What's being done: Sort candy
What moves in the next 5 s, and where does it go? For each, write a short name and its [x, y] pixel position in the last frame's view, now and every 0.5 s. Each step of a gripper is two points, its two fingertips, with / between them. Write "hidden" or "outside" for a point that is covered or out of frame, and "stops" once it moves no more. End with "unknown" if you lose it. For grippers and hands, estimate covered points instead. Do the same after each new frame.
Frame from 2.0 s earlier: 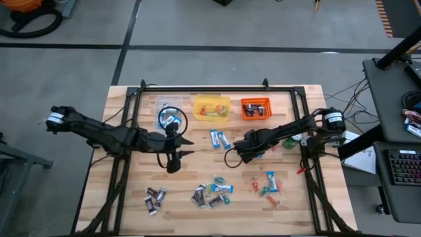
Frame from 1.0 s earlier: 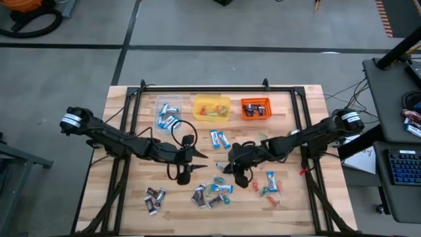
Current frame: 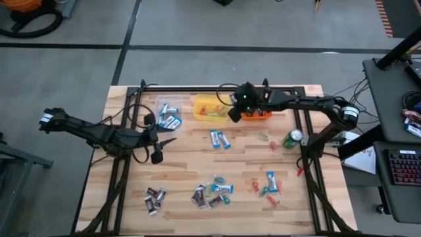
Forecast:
blue and white candy bar: [234, 99] [203, 87] [180, 94] [174, 107] [174, 112] stops
robot's left gripper: [175, 131]/[176, 138] [166, 115]/[169, 121] [164, 114]/[167, 120] [164, 114]/[167, 120] [174, 144]/[175, 149] [163, 182]/[166, 185] [160, 186]/[166, 192] [160, 188]/[165, 193] [169, 187]/[169, 187] [180, 167]/[180, 167] [168, 198]/[168, 198]
robot's right gripper: [234, 105]/[234, 105] [202, 88]/[202, 88] [179, 99]/[179, 99] [172, 112]/[174, 108] [184, 132]/[185, 126] [203, 155]/[203, 148] [206, 168]/[206, 160] [206, 168]/[206, 161] [210, 171]/[210, 163] [209, 172]/[207, 165] [208, 168]/[207, 161]

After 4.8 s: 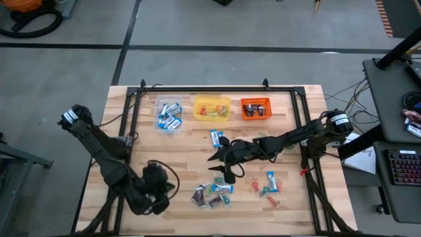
brown candy bar: hidden hidden hidden hidden hidden [169, 189] hidden hidden hidden hidden [178, 171]
robot's left gripper: [175, 186]/[175, 186] [163, 194]/[165, 196] [165, 189]/[169, 193] [173, 184]/[173, 184] [176, 173]/[176, 173] [177, 169]/[177, 169] [172, 182]/[172, 182] [169, 187]/[173, 192] [168, 185]/[174, 191] [177, 181]/[177, 182] [178, 167]/[178, 167]
robot's right gripper: [209, 169]/[208, 161] [208, 169]/[207, 161] [208, 170]/[207, 163] [207, 170]/[206, 163] [207, 169]/[206, 162] [201, 168]/[201, 161] [199, 165]/[200, 158] [200, 167]/[201, 161] [200, 168]/[201, 161] [200, 170]/[200, 163] [195, 170]/[194, 162]

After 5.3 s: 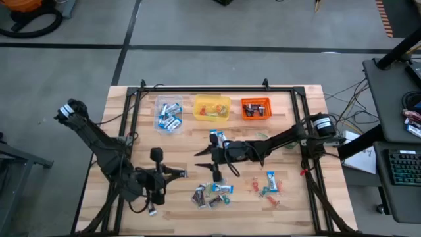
brown candy bar: [182, 174] [187, 165] [187, 167] [187, 150] [196, 149] [197, 149] [196, 149] hidden hidden hidden hidden
robot's left gripper: [183, 172]/[183, 173] [190, 165]/[190, 166] [190, 166]/[190, 166] [189, 149]/[189, 149] [197, 148]/[197, 148] [198, 148]/[198, 149] [195, 146]/[198, 151] [188, 143]/[192, 150] [186, 143]/[189, 149] [188, 147]/[191, 154] [189, 152]/[191, 159]
robot's right gripper: [195, 164]/[195, 156] [200, 162]/[199, 154] [196, 161]/[195, 152] [194, 152]/[195, 144] [194, 150]/[196, 142] [195, 149]/[196, 143] [195, 147]/[196, 147] [232, 108]/[232, 108] [259, 104]/[261, 103] [251, 107]/[257, 105] [234, 129]/[239, 126]

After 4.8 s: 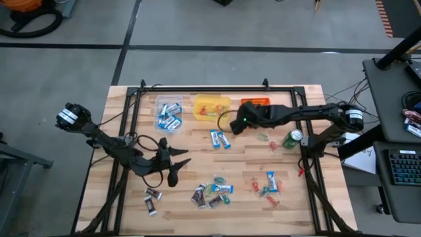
blue and white candy bar: [224, 140] [224, 140] [224, 140] hidden hidden [205, 155] [200, 162] [198, 164] [197, 161] [195, 154] [179, 128]
robot's left gripper: [189, 151]/[191, 158] [189, 151]/[191, 158] [189, 151]/[191, 158] [189, 151]/[191, 158] [192, 165]/[192, 172] [194, 159]/[194, 166] [195, 157]/[195, 165] [195, 162]/[194, 170] [195, 159]/[195, 167] [196, 157]/[196, 157] [180, 127]/[180, 127]
robot's right gripper: [238, 121]/[244, 118] [231, 141]/[236, 137] [221, 145]/[226, 141] [223, 145]/[225, 143] [222, 143]/[222, 142] [205, 160]/[205, 160] [200, 165]/[200, 165] [199, 165]/[199, 165] [198, 162]/[198, 162] [198, 163]/[198, 160] [204, 153]/[207, 144]

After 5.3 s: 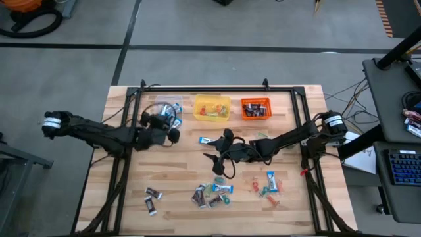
blue and white candy bar: [169, 113] [170, 116] [171, 120] [172, 123] stops
green candy in clear wrapper: [263, 137] hidden hidden hidden hidden hidden hidden hidden [202, 142] hidden hidden
robot's left gripper: [171, 116]/[171, 116] [169, 112]/[173, 115] [178, 124]/[182, 128] [184, 134]/[187, 139] [184, 133]/[187, 139] [185, 133]/[188, 138] [185, 133]/[188, 138] [185, 138]/[188, 144] [187, 151]/[188, 158] [183, 164]/[184, 170] [174, 172]/[175, 178]
robot's right gripper: [204, 153]/[207, 144] [205, 153]/[208, 144] [211, 149]/[216, 141] [246, 141]/[253, 135] [254, 143]/[260, 137] [259, 138]/[263, 132] [256, 138]/[256, 138] [221, 143]/[221, 143] [203, 143]/[203, 143] [214, 106]/[215, 105] [209, 109]/[214, 104]

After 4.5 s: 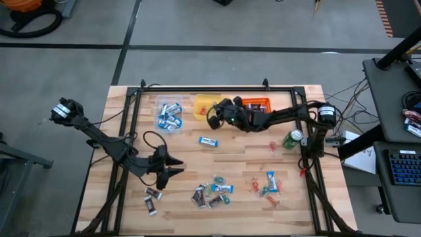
brown candy bar: [153, 194] [153, 194] [153, 194] [158, 187] [163, 181] [170, 175] [183, 165] [190, 160] [194, 160] [198, 153] [203, 142]
robot's left gripper: [183, 164]/[184, 170] [174, 172]/[175, 178] [157, 184]/[157, 192] [153, 187]/[152, 194] [151, 188]/[150, 191] [171, 168]/[171, 168] [186, 160]/[186, 160] [191, 158]/[191, 158] [196, 159]/[196, 159] [195, 157]/[197, 161] [194, 154]/[197, 161]
robot's right gripper: [214, 106]/[215, 105] [209, 109]/[214, 104] [205, 118]/[209, 112] [204, 121]/[209, 115] [204, 123]/[209, 117] [198, 141]/[201, 134] [196, 164]/[196, 155] [195, 166]/[194, 157] [194, 165]/[194, 156] [194, 160]/[194, 159] [222, 116]/[223, 116]

